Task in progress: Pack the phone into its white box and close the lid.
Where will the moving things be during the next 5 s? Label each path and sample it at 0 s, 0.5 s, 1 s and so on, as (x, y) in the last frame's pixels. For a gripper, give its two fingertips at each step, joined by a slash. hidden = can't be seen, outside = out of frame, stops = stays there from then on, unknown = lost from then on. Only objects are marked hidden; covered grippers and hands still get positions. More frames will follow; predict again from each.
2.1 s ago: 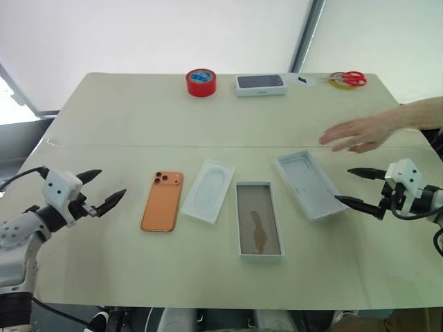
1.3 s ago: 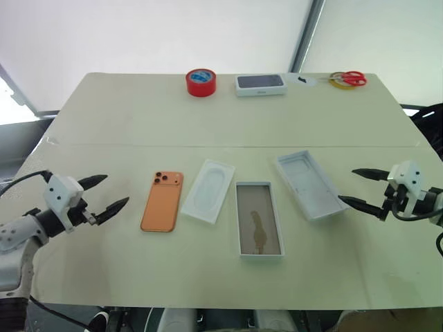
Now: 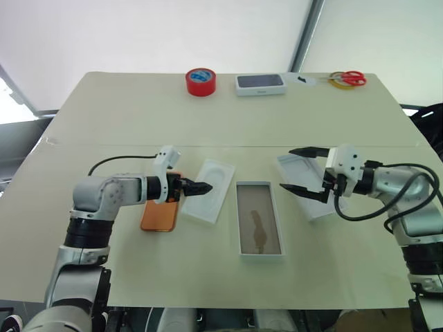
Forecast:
white insert tray: (208, 191) (211, 192) (215, 194) (210, 179) (211, 163) (223, 155) (235, 157) (249, 169) (251, 175) (248, 175) (245, 175)
white box base with brown interior: (259, 220) (261, 221) (263, 221) (264, 221) (260, 212) (251, 188) (248, 178) (249, 178) (250, 178) (247, 178) (245, 178)
left gripper: (213, 187)/(209, 190) (212, 185)/(208, 189) (209, 185)/(207, 188) (202, 173)/(199, 176) (202, 160)/(199, 163) (213, 152)/(210, 156) (224, 154)/(221, 158) (238, 163)/(235, 167) (237, 152)/(235, 159) (188, 157)/(200, 169) (184, 158)/(196, 171)
right gripper: (289, 151)/(280, 184) (288, 151)/(279, 184) (286, 150)/(278, 184) (265, 203)/(267, 238) (252, 225)/(258, 258) (246, 199)/(247, 225) (262, 175)/(259, 205) (292, 158)/(285, 184) (279, 151)/(269, 177) (249, 173)/(249, 176) (236, 180)/(236, 182)

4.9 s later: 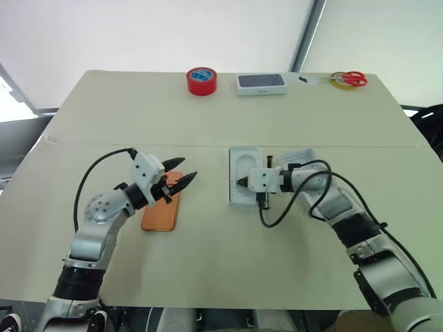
orange phone: (162, 201) (162, 201) (162, 201) (157, 203) (165, 201) (170, 199) (170, 198) (170, 198) (167, 194) (162, 183) (169, 183)
left gripper: (186, 158)/(197, 172) (176, 158)/(189, 167) (135, 192)/(131, 198) (148, 200)/(142, 207) (162, 196)/(154, 203) (170, 192)/(164, 199) (178, 192)/(172, 198) (180, 194)/(173, 200) (178, 191)/(172, 197) (173, 181)/(168, 187) (179, 181)/(173, 188)
right gripper: (236, 181)/(236, 183) (237, 173)/(237, 175) (197, 177)/(197, 179) (183, 199)/(183, 201) (184, 196)/(184, 199) (188, 194)/(188, 197) (187, 193)/(187, 196) (186, 194)/(186, 196) (193, 194)/(193, 199) (229, 195)/(230, 213) (234, 203)/(234, 206)

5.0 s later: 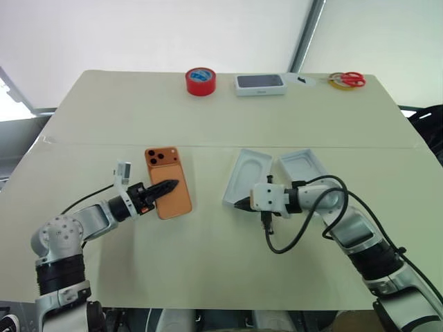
orange phone: (169, 183) (169, 183) (169, 184) (174, 178) (190, 170) (216, 172) (227, 176) (230, 178) (231, 179) (237, 180) (251, 184)
white insert tray: (248, 178) (249, 178) (246, 179) (237, 180) (230, 180) (230, 180) (230, 180) (230, 180) hidden hidden hidden
white box base with brown interior: (248, 181) (249, 181) (246, 181) (237, 182) (231, 182) (231, 182) (231, 182) (231, 182) (231, 182) (237, 183) (250, 186)
left gripper: (179, 181)/(173, 188) (179, 182)/(174, 189) (180, 182)/(174, 189) (184, 177)/(179, 183) (201, 168)/(195, 175) (225, 171)/(219, 176) (239, 170)/(232, 175) (235, 169)/(228, 173) (214, 168)/(209, 172) (202, 171)/(200, 174) (222, 176)/(220, 178)
right gripper: (234, 203)/(234, 206) (233, 192)/(233, 219) (236, 202)/(235, 217) (231, 205)/(230, 212) (235, 196)/(235, 209) (262, 183)/(260, 201) (270, 177)/(268, 197) (265, 177)/(263, 198) (262, 177)/(261, 190) (265, 176)/(265, 179) (274, 180)/(274, 182)

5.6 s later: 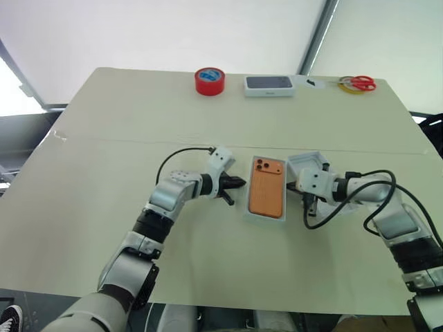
white box lid with orange phone picture: (323, 185) (331, 184) (338, 183) (334, 181) (332, 179) (320, 165) (268, 127) (231, 167) (220, 176) (234, 180) (255, 184)
left gripper: (246, 181)/(244, 183) (218, 171)/(223, 182) (187, 160)/(201, 184) (183, 163)/(195, 192) (183, 166)/(195, 194) (186, 168)/(195, 190) (193, 169)/(193, 172) (196, 164)/(196, 167) (206, 167)/(206, 170) (219, 171)/(219, 174) (242, 172)/(242, 174)
right gripper: (286, 185)/(286, 187) (297, 178)/(298, 181) (307, 178)/(311, 182) (302, 194)/(306, 199) (302, 187)/(306, 192) (298, 169)/(301, 173) (256, 133)/(258, 137) (225, 168)/(227, 172) (212, 172)/(214, 175) (232, 170)/(234, 173) (278, 162)/(281, 167)

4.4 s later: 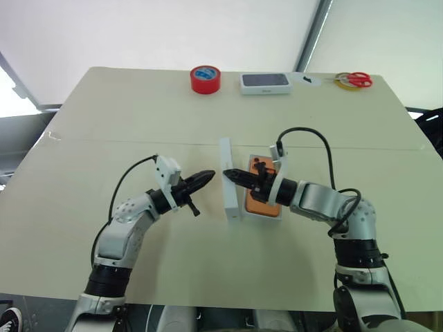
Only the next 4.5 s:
white box lid with orange phone picture: (230, 179) (251, 183) (258, 188) (263, 188) (267, 186) (270, 183) (270, 184) (269, 184) (268, 187) (268, 188)
left gripper: (215, 171)/(215, 174) (238, 171)/(237, 174) (230, 182)/(229, 185) (233, 183)/(233, 186) (241, 176)/(241, 179) (248, 168)/(248, 170) (249, 168)/(249, 171) (250, 169)/(249, 172) (242, 165)/(241, 167) (260, 167)/(260, 169)
right gripper: (223, 172)/(225, 174) (268, 163)/(272, 168) (290, 164)/(292, 167) (290, 171)/(291, 174) (290, 174)/(290, 177) (290, 176)/(291, 179) (290, 180)/(291, 183) (291, 182)/(291, 185) (298, 170)/(300, 173) (272, 188)/(273, 191)

